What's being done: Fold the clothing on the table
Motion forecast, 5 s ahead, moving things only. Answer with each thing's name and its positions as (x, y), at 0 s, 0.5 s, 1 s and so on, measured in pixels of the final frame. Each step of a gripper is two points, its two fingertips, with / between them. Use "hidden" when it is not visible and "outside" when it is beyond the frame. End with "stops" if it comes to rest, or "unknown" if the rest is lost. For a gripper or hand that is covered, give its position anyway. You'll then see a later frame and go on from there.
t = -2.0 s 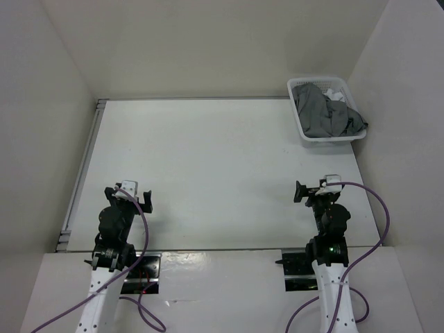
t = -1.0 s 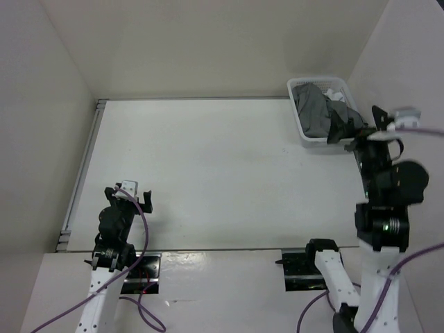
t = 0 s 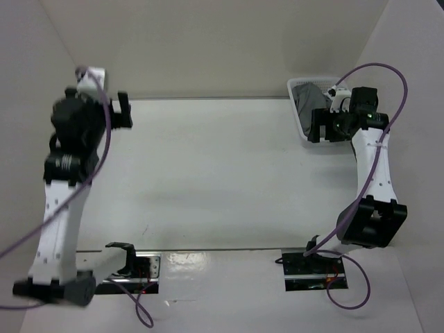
grey pleated skirt: (325, 114) (325, 114) (325, 114) (325, 106) (318, 98) (262, 120) (236, 179) stops
robot's left gripper: (100, 103)/(131, 106) (117, 148)/(140, 148) (97, 148)/(124, 148) (88, 158)/(115, 155) (88, 157)/(115, 155) (88, 162)/(116, 160) (84, 166)/(113, 164) (78, 170)/(107, 166) (74, 172)/(104, 167) stops
robot's right gripper: (308, 138)/(331, 137) (306, 107)/(328, 107) (300, 105)/(319, 106) (302, 114)/(303, 114) (331, 67)/(331, 67) (270, 77)/(292, 64) (221, 156)/(232, 138) (217, 149)/(227, 129) (212, 142)/(219, 127) (205, 151)/(210, 137) (212, 147)/(217, 138)

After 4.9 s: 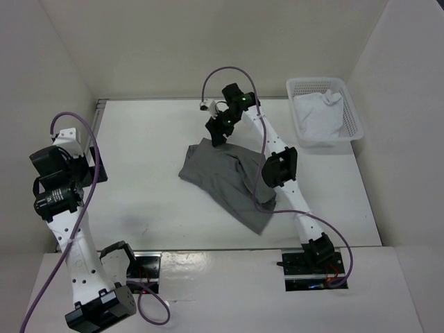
grey pleated skirt: (236, 179) (236, 179) (236, 179) (210, 150) (199, 176) (174, 201) (194, 177) (234, 154) (217, 170) (201, 187) (219, 192)
robot's left gripper: (73, 173)/(102, 167) (74, 173)/(103, 167) (74, 173)/(103, 167) (74, 172)/(104, 167) (74, 172)/(104, 167) (73, 172)/(103, 167) (73, 173)/(102, 167) (91, 167)/(118, 167) (123, 157)/(144, 162) (131, 161)/(152, 170) (147, 167)/(163, 181)
robot's right gripper: (213, 147)/(217, 137) (207, 150)/(210, 142) (208, 144)/(208, 144) (196, 107)/(196, 107) (180, 131)/(180, 131) (141, 172)/(141, 172) (198, 99)/(198, 99) (221, 123)/(221, 123) (194, 149)/(194, 149) (192, 142)/(192, 142) (212, 139)/(212, 139)

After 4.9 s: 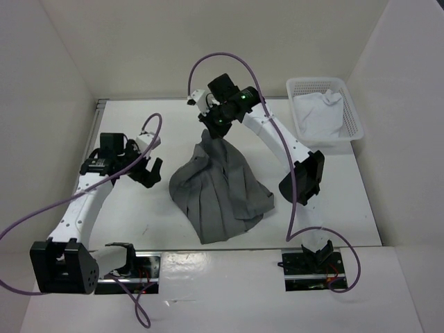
grey pleated skirt: (219, 191) (220, 193) (220, 194) (220, 194) (220, 194) (220, 193) (223, 176) (225, 155) (222, 157) (220, 183) (227, 198)
robot's left gripper: (143, 166)/(161, 178) (168, 163)/(180, 176) (175, 145)/(184, 150) (183, 144)/(191, 149) (186, 149)/(193, 154) (190, 148)/(192, 149) (185, 137)/(185, 137) (178, 109)/(178, 109) (160, 128)/(160, 128) (149, 169)/(149, 169) (165, 155)/(165, 155)
robot's right gripper: (212, 137)/(212, 137) (214, 146)/(214, 146) (218, 153)/(218, 153) (222, 149)/(222, 149) (222, 149)/(222, 149) (222, 149)/(222, 149) (250, 125)/(250, 125) (280, 118)/(280, 118) (283, 121)/(283, 121) (290, 155)/(290, 155) (277, 144)/(277, 144)

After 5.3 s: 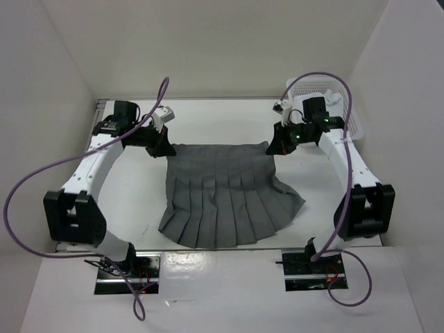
grey pleated skirt: (225, 197) (227, 181) (230, 170) (234, 168) (234, 168) (233, 168) (230, 169) stops
robot's left gripper: (174, 153)/(174, 153) (179, 138)/(179, 138) (155, 115)/(173, 121) (144, 136)/(163, 143) (169, 184)/(184, 190) (181, 197)/(194, 203) (163, 194)/(178, 203) (154, 196)/(169, 206) (154, 176)/(170, 185) (169, 188)/(184, 194) (156, 146)/(172, 156)
robot's right gripper: (268, 152)/(268, 152) (260, 136)/(260, 136) (263, 118)/(279, 112) (272, 137)/(291, 129) (278, 175)/(296, 165) (280, 175)/(299, 166) (278, 177)/(297, 168) (277, 174)/(295, 166) (277, 171)/(294, 162) (277, 177)/(295, 168) (265, 169)/(281, 158)

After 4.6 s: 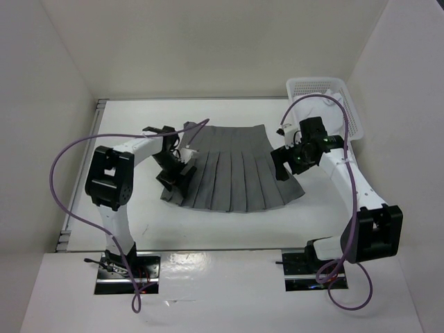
grey pleated skirt: (229, 170) (229, 170) (229, 170) (229, 170) (229, 170) (229, 170) (228, 173) (228, 179) (226, 186) (225, 193) (229, 197)
robot's left gripper: (172, 191)/(186, 197) (141, 151)/(159, 161) (113, 166)/(137, 170) (108, 171)/(131, 171) stops
robot's right gripper: (277, 178)/(295, 169) (256, 176)/(271, 165) (235, 163)/(251, 154) (213, 159)/(232, 153) (216, 134)/(236, 132) (217, 150)/(237, 146) (217, 151)/(236, 148) (215, 160)/(234, 156) (211, 169)/(231, 162) (213, 171)/(233, 164) (216, 173)/(236, 167)

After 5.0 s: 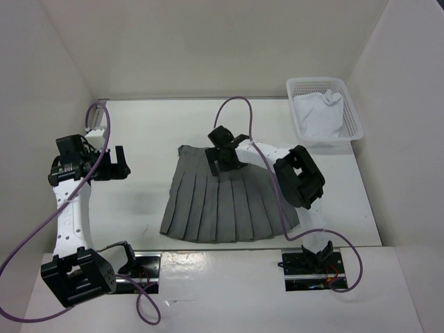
robot's left gripper: (106, 171)/(129, 170) (106, 170)/(130, 169) (142, 164)/(160, 167) (170, 152)/(182, 154) (180, 153)/(191, 155) (181, 147)/(192, 150) (188, 151)/(190, 152) stops
robot's right gripper: (217, 173)/(237, 167) (220, 147)/(243, 139) (268, 151)/(288, 147) (267, 159)/(285, 154) (269, 159)/(287, 155) (270, 159)/(288, 155) (269, 159)/(287, 155) (270, 149)/(283, 147) (266, 152)/(275, 151) (260, 150)/(266, 149) (259, 150)/(264, 149)

